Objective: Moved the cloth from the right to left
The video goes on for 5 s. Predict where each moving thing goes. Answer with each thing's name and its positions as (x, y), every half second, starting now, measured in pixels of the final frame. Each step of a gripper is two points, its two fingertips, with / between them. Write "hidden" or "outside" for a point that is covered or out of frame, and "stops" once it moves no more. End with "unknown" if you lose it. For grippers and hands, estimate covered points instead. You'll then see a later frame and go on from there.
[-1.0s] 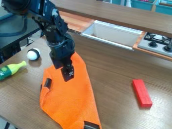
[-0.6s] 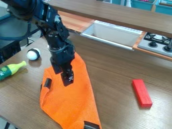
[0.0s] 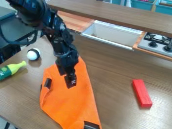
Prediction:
orange cloth: (70, 94) (70, 94) (70, 94) (80, 92) (94, 87) (101, 86) (108, 86) (90, 88) (73, 87) (66, 88) (62, 88)
black robot gripper: (72, 87)/(63, 75) (72, 90)/(64, 77) (76, 92)/(70, 81) (85, 89)/(78, 78) (98, 85)/(91, 74) (105, 85)/(98, 74) (112, 84)/(105, 73) (95, 86)/(90, 76) (78, 87)/(75, 77) (71, 88)/(68, 78) (68, 88)/(65, 78)

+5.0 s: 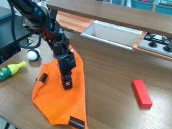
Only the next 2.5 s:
orange cloth: (62, 88) (70, 88) (89, 88) (99, 89) (102, 92) (105, 94)
black robot gripper: (68, 88)/(65, 78) (76, 86)/(70, 75) (95, 85)/(87, 75) (104, 86)/(96, 75) (106, 88)/(99, 77) (108, 90)/(101, 79)

